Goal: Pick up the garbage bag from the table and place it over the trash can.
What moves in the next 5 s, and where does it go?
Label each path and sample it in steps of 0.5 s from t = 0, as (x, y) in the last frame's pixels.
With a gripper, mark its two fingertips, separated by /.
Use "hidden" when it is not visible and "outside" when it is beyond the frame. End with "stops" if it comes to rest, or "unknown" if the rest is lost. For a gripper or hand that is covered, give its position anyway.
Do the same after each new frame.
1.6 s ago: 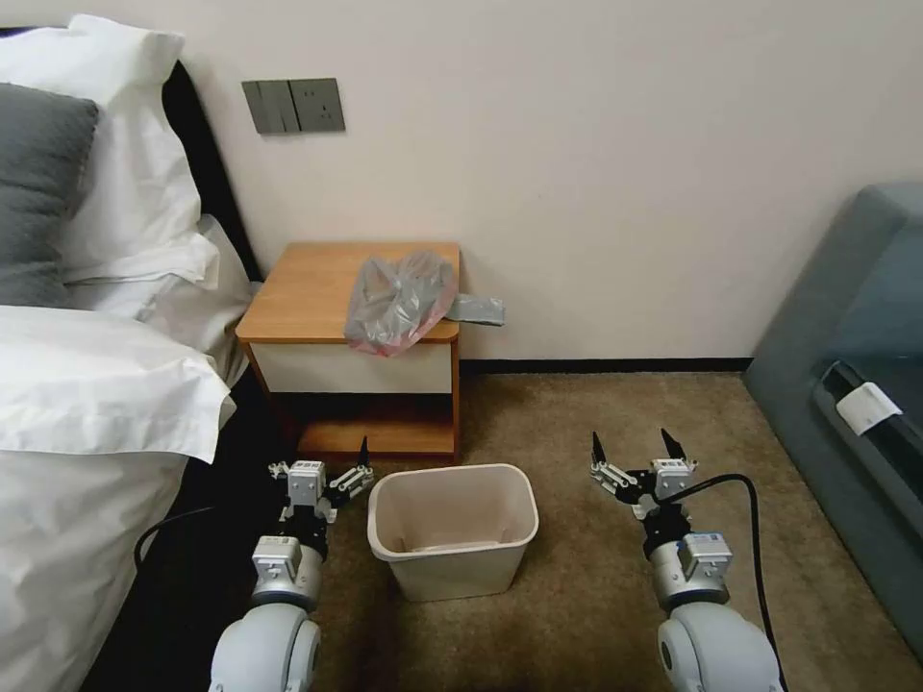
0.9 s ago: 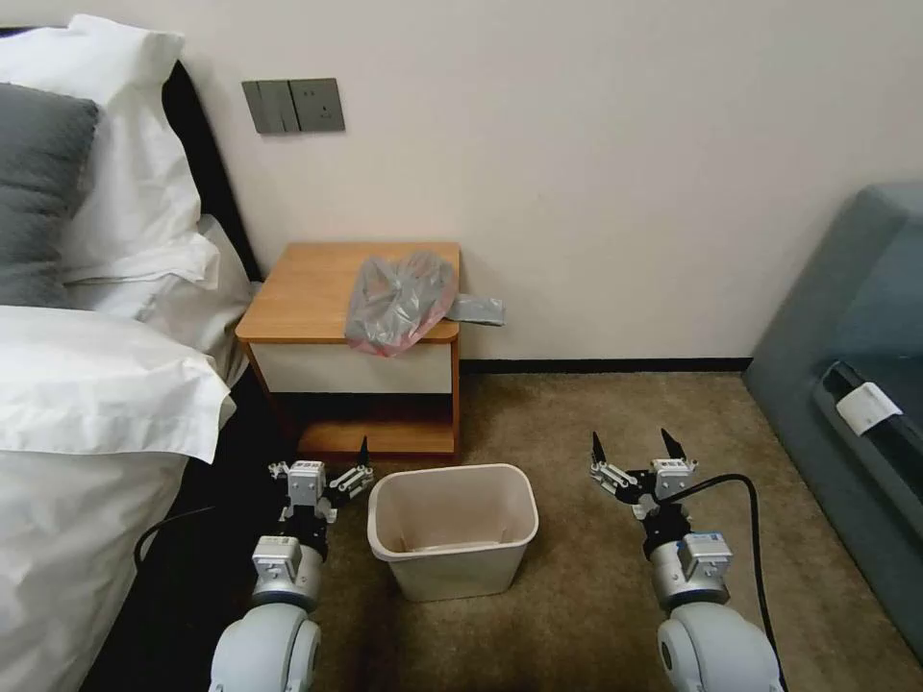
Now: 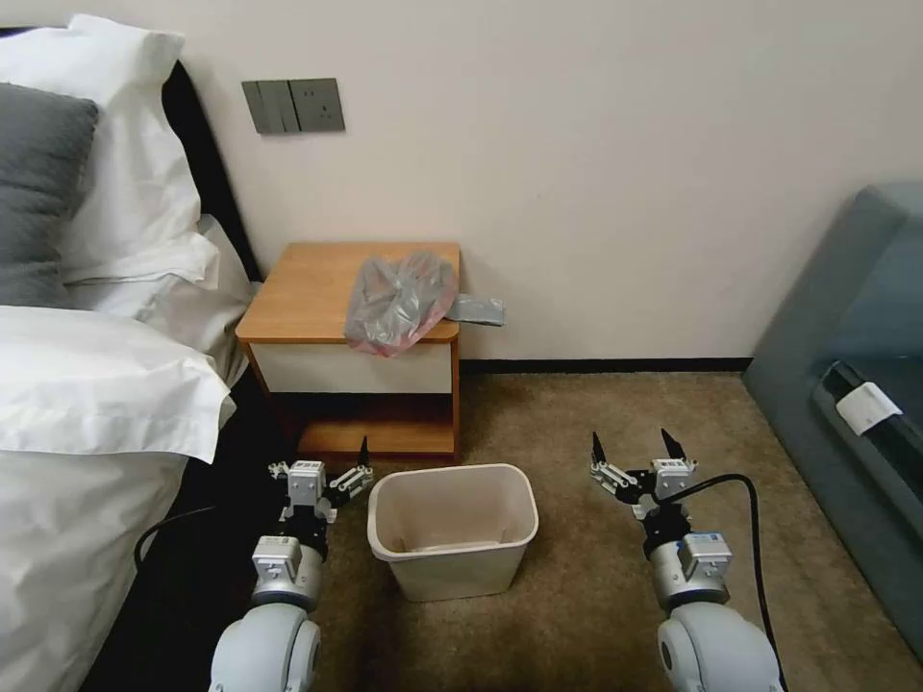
robot's left gripper: (300, 435)/(365, 437) (300, 435)/(365, 437) (300, 435)/(365, 437) (300, 435)/(365, 437) (230, 413)/(307, 408) (190, 406)/(276, 398) (207, 399)/(290, 395) (199, 400)/(288, 398) (193, 408)/(282, 404) (193, 425)/(280, 419) (193, 430)/(280, 422)
robot's right gripper: (663, 434)/(596, 436) (663, 434)/(596, 436) (663, 434)/(596, 436) (663, 434)/(596, 436) (692, 425)/(614, 419) (699, 425)/(616, 413) (635, 419)/(572, 409) (549, 374)/(526, 339) (512, 350)/(507, 307) (487, 335)/(480, 295) (487, 323)/(482, 304)

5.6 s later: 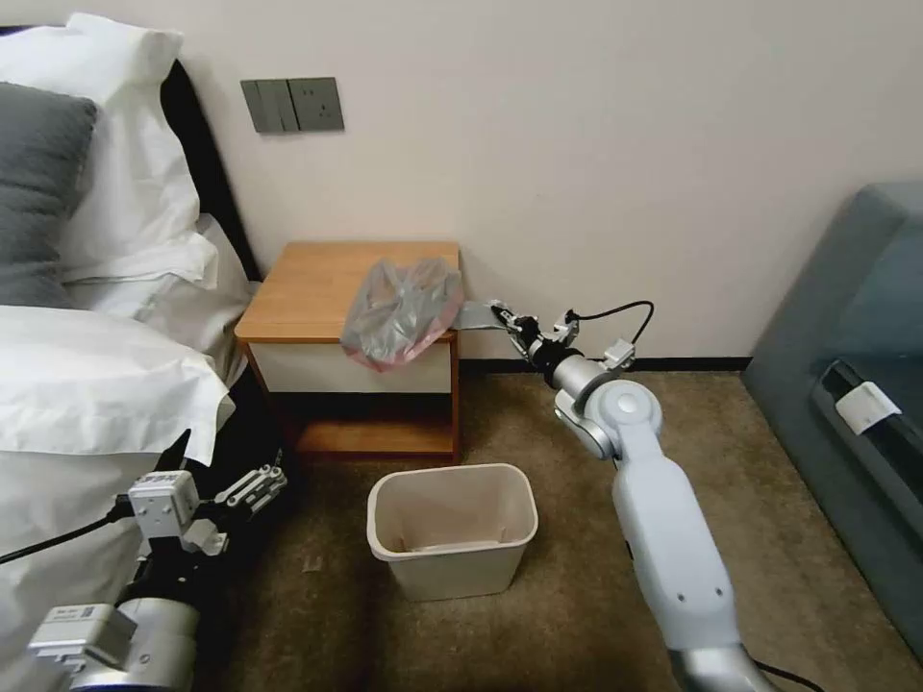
gray plastic garbage bag: (411, 313) (402, 378) (365, 487) (372, 520) (392, 532) (401, 530) (408, 528) stops
robot's left gripper: (189, 431)/(279, 425) (191, 427)/(280, 420) (191, 425)/(280, 418) (191, 423)/(280, 415) (191, 421)/(281, 413) (187, 418)/(278, 409) (186, 415)/(276, 406) (183, 414)/(274, 405) (194, 411)/(283, 404) (266, 437)/(343, 433) (311, 502)/(375, 499)
robot's right gripper: (494, 310)/(494, 310) (488, 344)/(488, 344) (430, 419)/(429, 419) (458, 467)/(458, 467) (479, 485)/(479, 485) (490, 488)/(487, 486) (514, 491)/(490, 479) (538, 475)/(497, 456) (550, 448)/(506, 428) (568, 422)/(522, 400) (575, 421)/(530, 397)

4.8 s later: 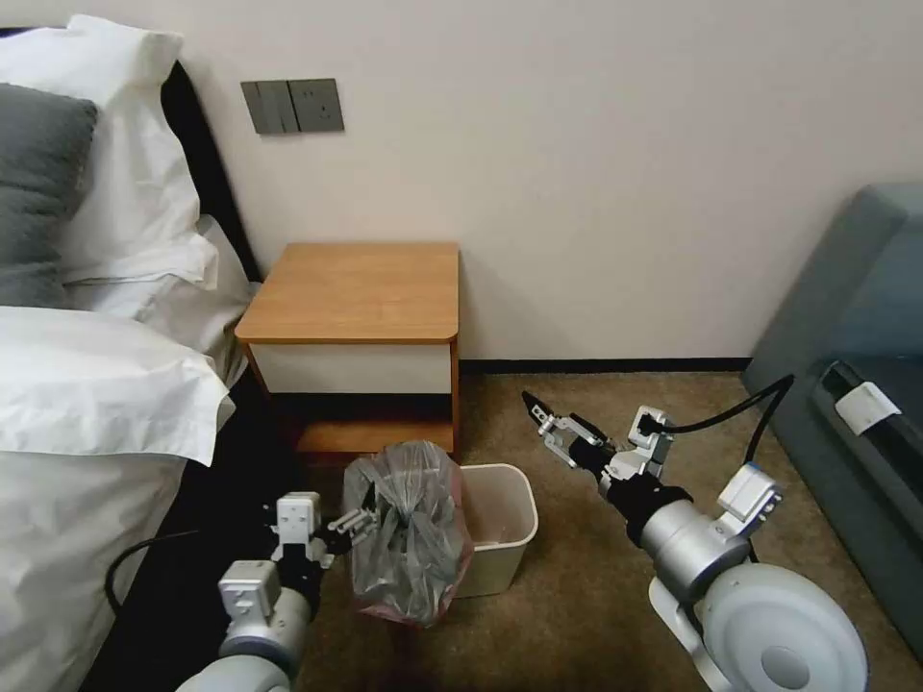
gray plastic garbage bag: (408, 531) (408, 531) (409, 530) (414, 528) (416, 529) (417, 528) (418, 529) (408, 512) (392, 482) (385, 470) (384, 471)
beige trash can: (453, 531) (453, 531) (453, 531) (453, 531) (453, 531) (453, 531) (456, 532) (451, 512) (438, 477) (432, 463) (431, 463)
robot's left gripper: (305, 485)/(374, 483) (317, 504)/(378, 501) (330, 502)/(390, 500) (334, 504)/(393, 503) (344, 498)/(403, 497) (346, 507)/(396, 503) (372, 506)/(389, 504) (373, 480)/(378, 479) (348, 442)/(354, 442) (342, 434)/(348, 434) (338, 432)/(345, 432)
robot's right gripper: (573, 419)/(527, 396) (575, 427)/(530, 402) (576, 428)/(531, 403) (574, 429)/(528, 406) (573, 437)/(526, 414) (574, 442)/(527, 419) (575, 443)/(527, 421) (560, 445)/(510, 427) (495, 449)/(437, 453) (470, 428)/(413, 434) (447, 418)/(410, 420)

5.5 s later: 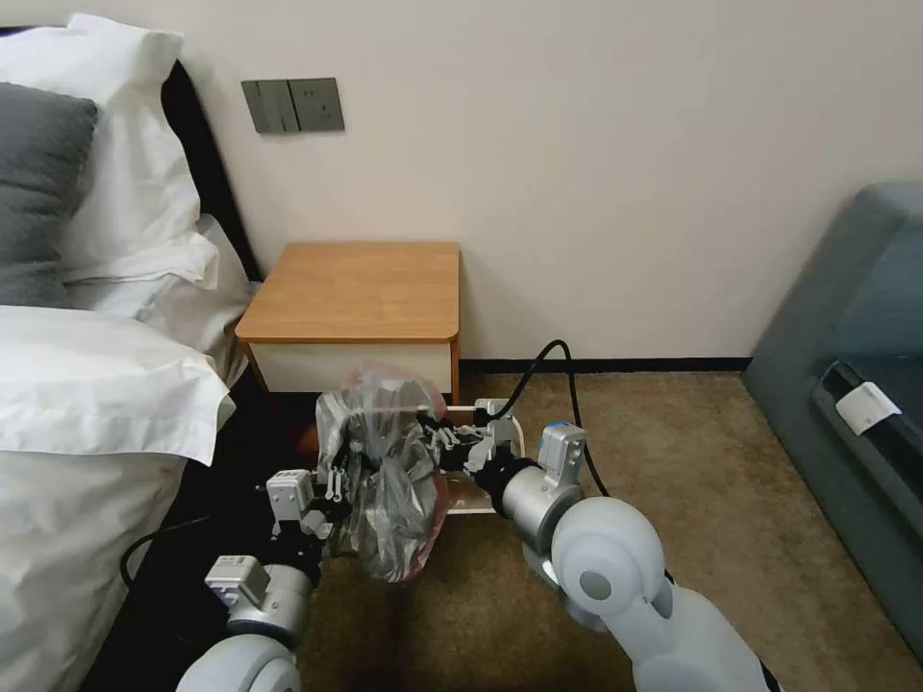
gray plastic garbage bag: (384, 471) (395, 465) (400, 457) (397, 447) (392, 435) (384, 420) (385, 417) (390, 419) stops
beige trash can: (430, 463) (423, 462) (412, 454) (402, 443) (393, 432) (386, 419) (386, 417) (390, 419) stops
robot's left gripper: (339, 438)/(345, 438) (333, 446)/(339, 445) (327, 436)/(333, 435) (307, 420)/(312, 419) (298, 414)/(302, 412) (291, 410)/(296, 408) (287, 402)/(292, 400) (292, 403)/(297, 401) stops
robot's right gripper: (426, 418)/(422, 418) (436, 408)/(436, 408) (486, 378)/(486, 378) (502, 379)/(502, 379) (492, 392)/(492, 392) (507, 389)/(492, 386) (501, 466)/(466, 447) (456, 477)/(420, 460) (432, 476)/(400, 464) (420, 474)/(407, 471) (420, 480)/(419, 480)

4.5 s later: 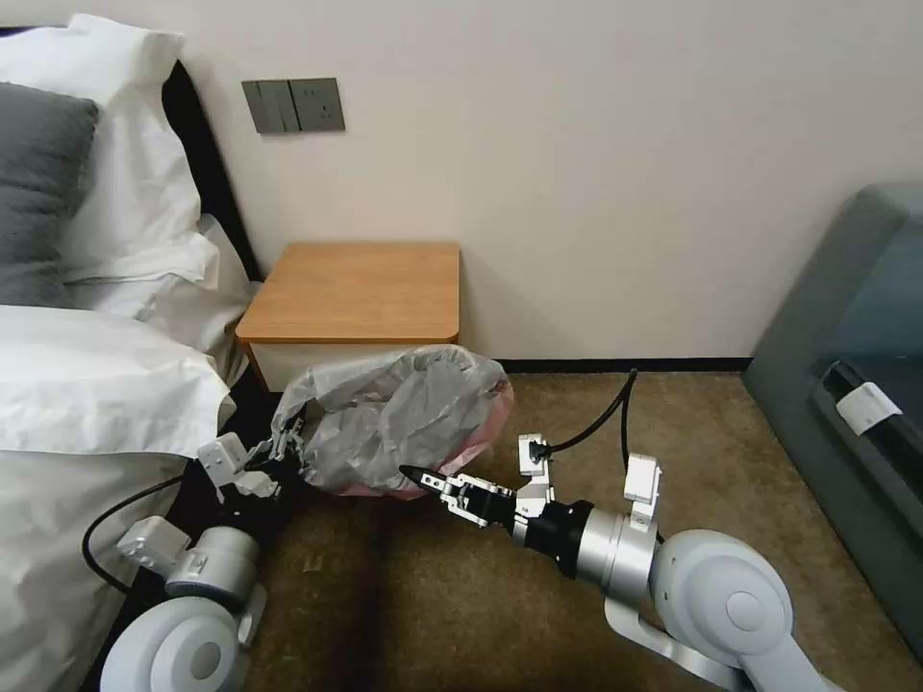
gray plastic garbage bag: (394, 421) (395, 422) (398, 420) (394, 419) (385, 422) (381, 437) (384, 447) (390, 451) (395, 451) stops
beige trash can: (394, 421) (395, 421) (398, 419) (396, 417) (388, 420) (384, 435) (387, 445) (392, 448) (397, 448) stops
robot's left gripper: (297, 405)/(302, 403) (298, 405)/(303, 403) (299, 402)/(303, 400) (300, 402)/(304, 400) (287, 408)/(292, 406) (281, 414)/(286, 412) (292, 413)/(298, 412) (296, 408)/(303, 408) (299, 402)/(306, 402) (305, 398)/(312, 398) (308, 393)/(315, 393)
robot's right gripper: (420, 474)/(407, 471) (420, 480)/(419, 480) (437, 492)/(437, 492) (446, 484)/(446, 484) (469, 498)/(450, 503) (525, 427)/(478, 452) (429, 396)/(411, 432) (365, 433)/(365, 434) (373, 431)/(373, 431) stops

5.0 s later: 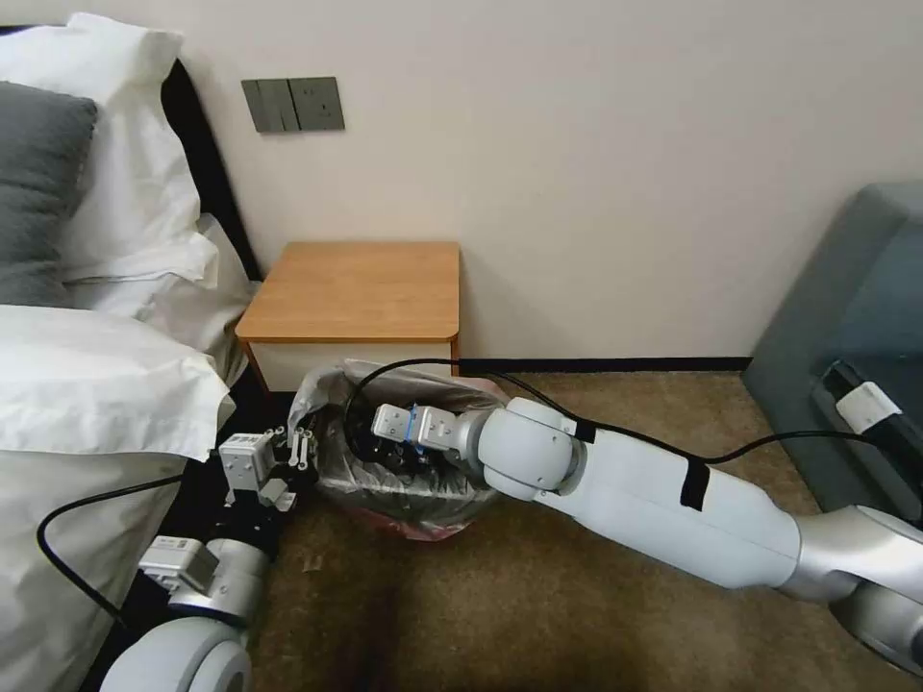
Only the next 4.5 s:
gray plastic garbage bag: (401, 448) (401, 450) (401, 452) (396, 451) (394, 469) (425, 514) (453, 550) (454, 562) (451, 564) (446, 562)
beige trash can: (402, 446) (402, 447) (402, 449) (398, 449) (397, 467) (427, 512) (454, 548) (456, 560) (453, 563) (448, 562)
robot's left gripper: (308, 393)/(315, 393) (310, 392)/(316, 392) (310, 394)/(317, 394) (303, 407)/(309, 406) (294, 427)/(300, 425) (332, 482)/(337, 480) (364, 509)/(370, 508) (365, 519)/(370, 518) (358, 528)/(369, 525) (343, 531)/(387, 524)
robot's right gripper: (376, 431)/(376, 431) (387, 434)/(387, 434) (388, 432)/(388, 433) (377, 430)/(377, 431) (469, 388)/(456, 397) (669, 396)/(598, 406) (681, 402)/(599, 412) (671, 403)/(590, 411) (667, 399)/(587, 405) (672, 397)/(592, 400)

